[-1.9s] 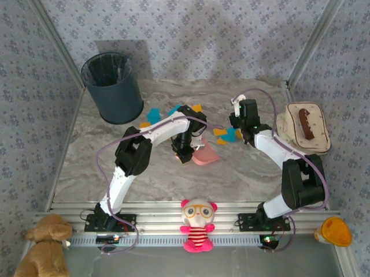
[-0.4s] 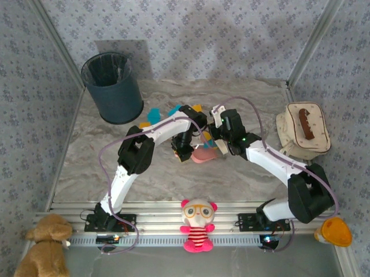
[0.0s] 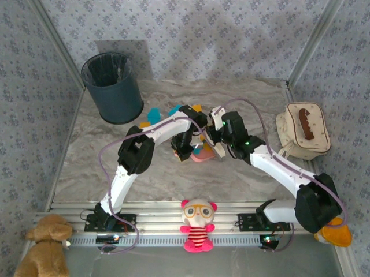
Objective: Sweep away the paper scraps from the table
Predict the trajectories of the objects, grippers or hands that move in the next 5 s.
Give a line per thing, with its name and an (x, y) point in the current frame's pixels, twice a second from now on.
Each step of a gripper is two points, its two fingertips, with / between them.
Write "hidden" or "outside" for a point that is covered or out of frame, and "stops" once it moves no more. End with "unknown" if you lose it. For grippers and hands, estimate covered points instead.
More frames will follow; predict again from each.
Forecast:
pink dustpan: (200, 150) (197, 152) (195, 152) (190, 154) (189, 156) (191, 156) (193, 156) (195, 154) (195, 152) stops
cream hand brush: (213, 145) (219, 144) (223, 144) (224, 145) (223, 145) (219, 147) (215, 148) (211, 150) (210, 149) (217, 143) (210, 143)
blue paper scrap: (198, 148) (195, 148) (193, 148) (189, 150) (189, 152) (191, 152) (192, 152) (192, 152) (190, 151) stops
orange paper scrap: (202, 137) (199, 138) (197, 139) (192, 141) (191, 143) (194, 143) stops
orange paper scrap: (207, 147) (208, 144) (210, 144) (211, 145) (211, 145) (210, 146) (208, 147) (203, 150) (195, 155) stops
robot's left gripper: (178, 157)/(180, 160) (174, 158)/(177, 162) (172, 158)/(174, 162) (168, 160)/(170, 163) (164, 164)/(167, 168) (167, 165)/(170, 168) (170, 164)/(173, 167) (173, 162)/(175, 165) stops
robot's right gripper: (208, 127)/(212, 125) (212, 124)/(217, 122) (219, 125)/(224, 124) (221, 123)/(226, 123) (222, 123)/(226, 122) (214, 126)/(218, 125) (208, 129)/(212, 127) (204, 131)/(208, 129) (204, 132)/(209, 130) (212, 122)/(216, 121) (204, 125)/(209, 123)

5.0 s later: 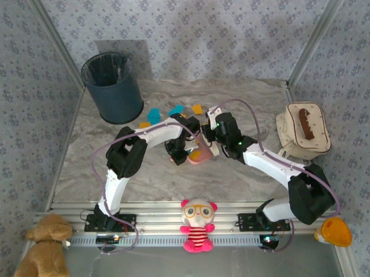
pink dustpan: (197, 152) (197, 151) (194, 140) (188, 125) (174, 104) (148, 77) (127, 58) (119, 49) (116, 47) (115, 52) (112, 53)
cream hand brush: (210, 143) (212, 141) (233, 141) (238, 145) (236, 145) stops
blue paper scrap: (190, 150) (190, 149) (186, 139) (181, 126) (167, 107) (143, 81) (124, 63) (117, 54) (114, 50) (113, 57) hidden
orange paper scrap: (195, 141) (194, 140) (191, 129) (183, 114) (165, 95) (138, 72) (119, 63) (114, 58) hidden hidden hidden
orange paper scrap: (195, 155) (195, 154) (192, 143) (186, 130) (173, 109) (150, 82) (129, 62) (118, 57) (113, 53) hidden hidden
robot's left gripper: (174, 160)/(177, 164) (175, 159)/(177, 163) (172, 151)/(175, 154) (167, 141)/(171, 144) (160, 129)/(164, 130) (143, 104)/(148, 104) (131, 84)/(135, 82) (129, 77)/(131, 74) (129, 69)/(130, 64) (132, 72)/(131, 67) (130, 67)/(129, 62)
robot's right gripper: (204, 125)/(209, 123) (209, 123)/(213, 122) (232, 123)/(236, 122) (237, 125)/(242, 125) stops

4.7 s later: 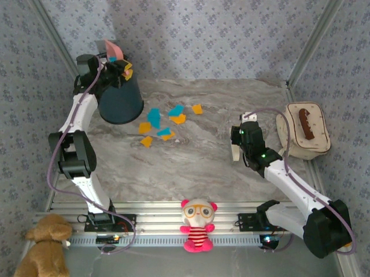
pink dustpan: (114, 54) (111, 53) (108, 51) (109, 50) (111, 55) (114, 60) (118, 79) (122, 88) (128, 91) (137, 94) (146, 98)
cream hand brush: (235, 146) (234, 146) (234, 147) (234, 148) (218, 140) (203, 132) (189, 110) (189, 105) (198, 116) (209, 128) (220, 140)
blue paper scrap: (176, 111) (176, 111) (176, 111) (176, 111) (176, 111) (176, 111) (176, 111) (176, 111) (183, 118) (194, 129) (206, 141)
orange paper scrap: (178, 119) (178, 119) (178, 119) (178, 119) (178, 119) (178, 119) (178, 119) (178, 119) (185, 126) (196, 138) (206, 150)
orange paper scrap: (197, 109) (197, 109) (197, 109) (197, 109) (197, 109) (197, 109) (197, 109) (197, 109) (202, 113) (209, 121) (217, 129)
robot's left gripper: (131, 70)/(131, 65) (129, 66)/(128, 61) (129, 61)/(126, 57) (129, 57)/(126, 53) (131, 60)/(129, 55) (129, 85)/(131, 81) (128, 112)/(132, 109) (129, 116)/(133, 114) (133, 118)/(137, 117) (142, 123)/(146, 122) (146, 126)/(150, 125)
robot's right gripper: (236, 127)/(241, 127) (235, 127)/(240, 127) (235, 127)/(240, 128) (235, 129)/(240, 129) (225, 129)/(230, 129) (209, 114)/(213, 115) (200, 87)/(202, 88) (198, 90)/(201, 92) (211, 98)/(214, 100) (222, 112)/(225, 114) (231, 123)/(235, 125)

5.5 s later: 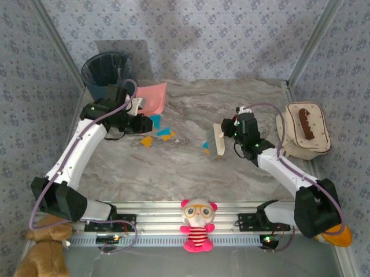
pink dustpan: (150, 101) (162, 113) (173, 130) (180, 144) (181, 154) (180, 158) (184, 157) (187, 156) (189, 155) (192, 153) (193, 152)
cream hand brush: (217, 140) (231, 121) (239, 123) (234, 126) (228, 134) (231, 138) (228, 143) (223, 145) (218, 146) (212, 147) (210, 147)
blue paper scrap: (210, 143) (212, 143) (212, 143) (212, 143) (209, 145) (208, 145) (208, 145) (208, 145) (207, 147) (201, 148) (195, 147)
orange paper scrap: (213, 152) (213, 152) (213, 152) (213, 152) (213, 154) (213, 154) (213, 154) (213, 154) (212, 154) (206, 154) (201, 154)
orange paper scrap: hidden (220, 130) (222, 129) (222, 129) (214, 133) (213, 134) (213, 134) (212, 134) (209, 134) (201, 138) (197, 136)
robot's left gripper: (148, 129)/(152, 128) (152, 138)/(156, 139) (155, 149)/(159, 152) (158, 158)/(162, 161) (157, 163)/(160, 167) (157, 166)/(159, 169) (162, 163)/(164, 167) (165, 162)/(167, 166) (166, 161)/(168, 165) (169, 159)/(171, 163) (169, 158)/(171, 162)
robot's right gripper: (225, 121)/(229, 122) (235, 104)/(239, 104) (235, 104)/(240, 103) (227, 109)/(231, 107) (219, 118)/(223, 116) (225, 119)/(230, 118) (225, 123)/(230, 122) (219, 126)/(224, 125) (214, 127)/(218, 126) (208, 127)/(213, 127) (207, 129)/(211, 128)

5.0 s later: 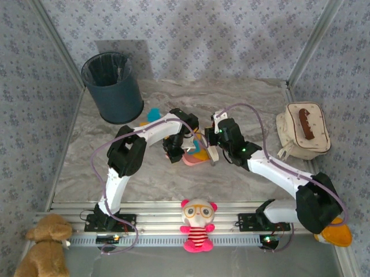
pink dustpan: (193, 152) (190, 151) (189, 149) (189, 149) (189, 149) (189, 149) (189, 149) (189, 148) (190, 145) (191, 138) (192, 125)
cream hand brush: (210, 147) (216, 142) (226, 137) (220, 129) (210, 130) (204, 136) (202, 139) (205, 138) (217, 135) (229, 140) (232, 142)
blue paper scrap: (195, 147) (196, 143) (195, 141) (195, 141) (195, 141) (191, 145) (188, 146) (187, 146) (188, 143) (188, 136) (189, 124)
orange paper scrap: (201, 154) (198, 152) (197, 150) (197, 150) (197, 150) (196, 150) (194, 151) (194, 151) (194, 148) (195, 141) (196, 129)
orange paper scrap: (197, 136) (201, 133) (202, 132) (202, 132) (201, 133) (196, 138) (193, 140) (193, 140) (193, 137) (195, 129) (194, 116)
robot's left gripper: (169, 158)/(171, 162) (166, 158)/(169, 161) (166, 157)/(169, 160) (166, 157)/(169, 160) (166, 157)/(169, 160) (166, 157)/(169, 160) (166, 157)/(169, 160) (167, 156)/(169, 160) (168, 154)/(170, 158) (168, 151)/(171, 155) (171, 142)/(174, 145)
robot's right gripper: (207, 129)/(211, 128) (213, 125)/(218, 124) (226, 115)/(231, 115) (216, 109)/(220, 107) (202, 115)/(206, 113) (197, 118)/(201, 116) (197, 119)/(200, 118) (203, 119)/(207, 118) (219, 117)/(223, 116) (233, 123)/(238, 123) (235, 125)/(239, 125)

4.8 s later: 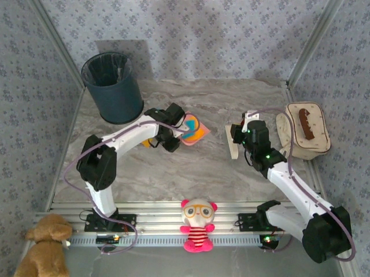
pink dustpan: (192, 131) (193, 117) (187, 111) (170, 89) (153, 68) (138, 56) (129, 52) (121, 48) (117, 49) (115, 51) (113, 51)
blue paper scrap: (188, 129) (190, 117) (184, 112) (167, 90) (150, 70) (135, 60) (126, 57) (117, 55) (113, 57) (112, 59) hidden
orange paper scrap: (195, 134) (197, 122) (190, 117) (174, 91) (158, 68) (144, 57) hidden hidden hidden hidden hidden
orange paper scrap: (194, 122) (195, 108) (188, 102) (169, 79) (149, 59) (135, 51) hidden hidden hidden hidden hidden
robot's left gripper: (170, 145)/(173, 148) (173, 136)/(176, 139) (171, 133)/(174, 135) (166, 117)/(170, 118) (149, 94)/(153, 95) (138, 86)/(142, 85) (131, 81)/(133, 78) (130, 74)/(131, 71) (131, 72)/(131, 68) (130, 70)/(130, 66) (130, 64)/(128, 60)

